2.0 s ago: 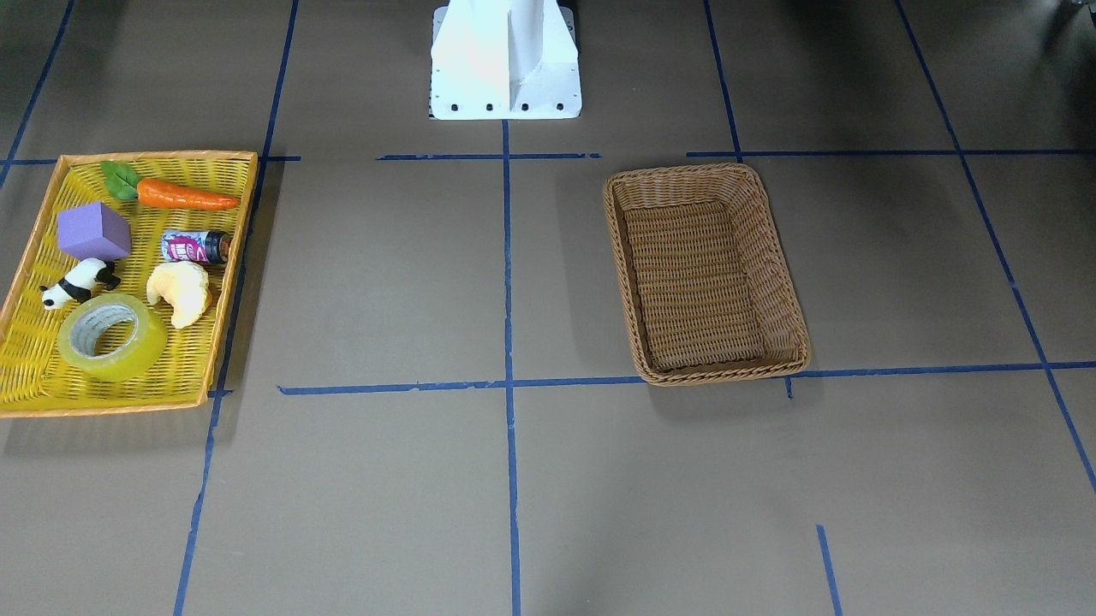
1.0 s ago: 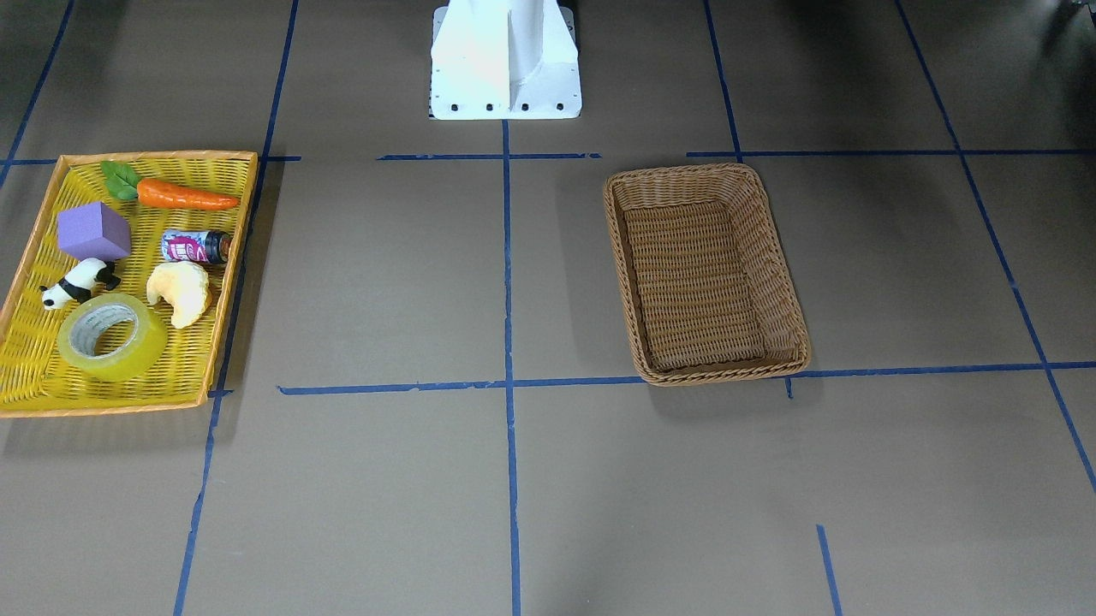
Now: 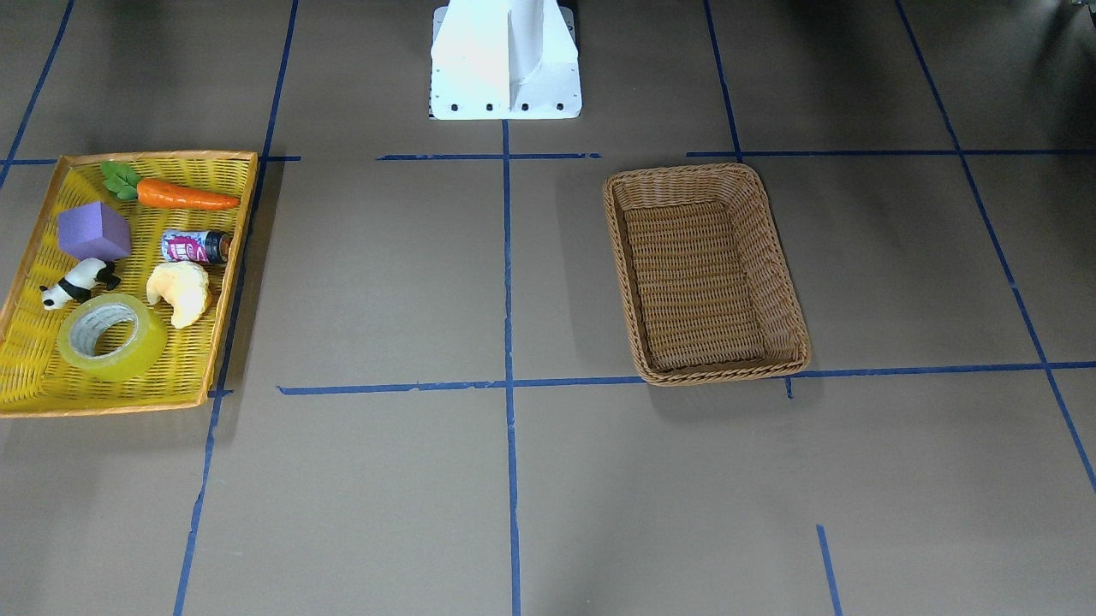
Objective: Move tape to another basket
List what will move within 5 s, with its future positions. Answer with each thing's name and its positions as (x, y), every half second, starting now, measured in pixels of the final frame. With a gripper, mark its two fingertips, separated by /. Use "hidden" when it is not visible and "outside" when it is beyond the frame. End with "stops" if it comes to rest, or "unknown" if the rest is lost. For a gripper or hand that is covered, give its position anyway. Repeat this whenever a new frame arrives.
yellow tape roll: (113, 337) (113, 337) (113, 337) (113, 337) (114, 337) (114, 337) (106, 320) (127, 293) (215, 263) (351, 228) (426, 151)
robot's left gripper: outside outside outside outside outside outside outside outside/(1083, 294) (1016, 328)/(959, 323) (895, 310)/(854, 302) (788, 241)/(769, 226)
robot's right gripper: outside (53, 325)/outside (95, 341)/(24, 359) (103, 341)/(35, 357) (106, 341)/(44, 355) (90, 347)/(72, 351) (78, 333)/(62, 337) (94, 301)/(80, 304) (185, 273)/(172, 277) (338, 238)/(330, 242) (419, 165)/(414, 172)

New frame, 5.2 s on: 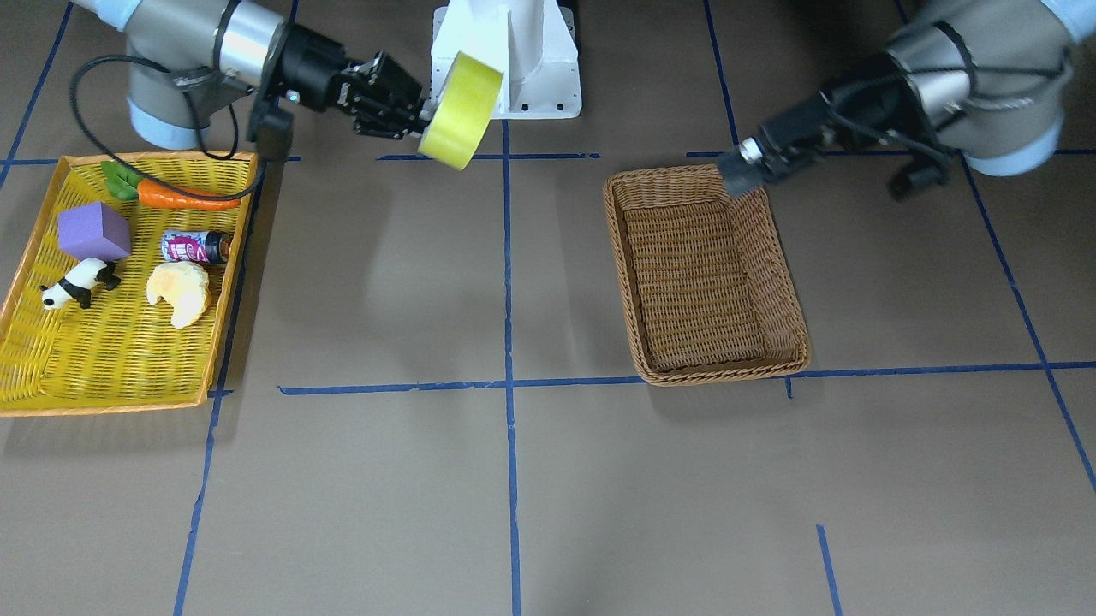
yellow tape roll: (461, 111) (501, 64) (522, 38) (529, 28) (533, 26) (534, 30) (535, 32) (536, 32) (574, 56) (615, 81) (654, 136)
robot's left gripper: (724, 188)/(716, 169) (616, 83)/(625, 59) (591, 59)/(600, 34) (573, 48)/(580, 25) (560, 40)/(564, 18) (548, 30)/(550, 7) (544, 27)/(545, 4) (533, 25)/(533, 17) (536, 22)/(536, 17) (600, 59)/(599, 54) (650, 139)/(645, 137)
robot's right gripper: (454, 122)/(450, 131) (499, 68)/(494, 78) (508, 46)/(503, 57) (520, 33)/(515, 44) (520, 39)/(515, 50) (521, 41)/(516, 52) (524, 44)/(519, 54) (527, 34)/(516, 57) (523, 17)/(503, 64) (509, 43)/(489, 90) (447, 151)/(407, 184)

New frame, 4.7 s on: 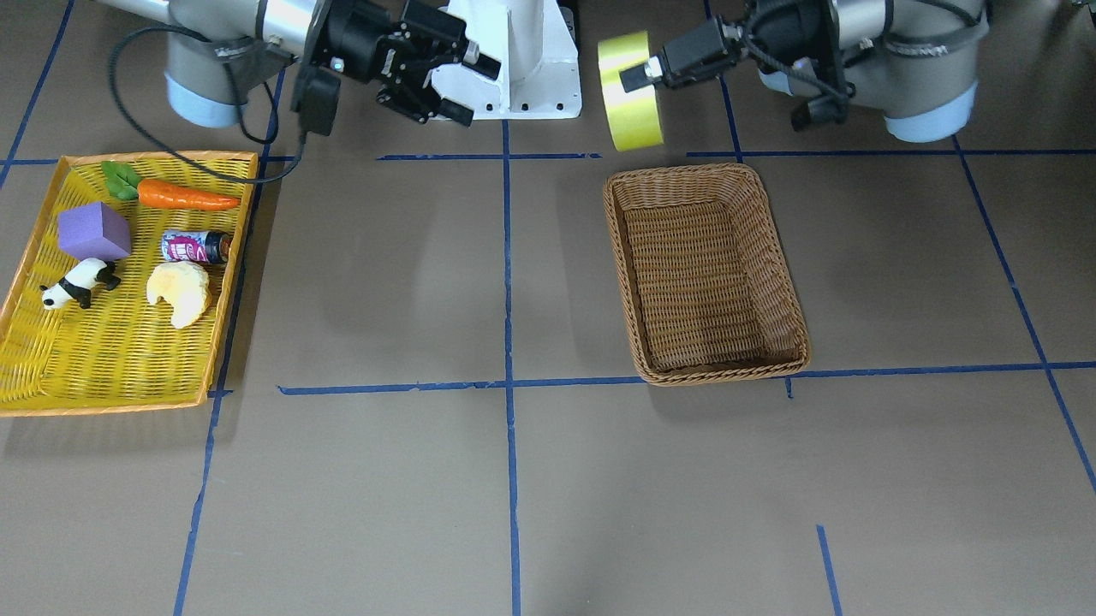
yellow tape roll: (630, 91) (667, 162) (697, 224) (707, 258) (704, 263) stops
robot's left gripper: (626, 90)/(624, 86) (658, 165)/(652, 164) (684, 225)/(674, 224) (683, 253)/(671, 253) (690, 259)/(677, 259) (710, 247)/(667, 246) (807, 223)/(745, 215) (1006, 246)/(940, 232) outside/(1084, 251) outside outside
robot's right gripper: (493, 77)/(468, 120) (417, 191)/(367, 217) (308, 267)/(237, 282) (201, 290)/(119, 306) (165, 294)/(81, 310) (138, 293)/(52, 311) (15, 282)/outside outside outside outside outside

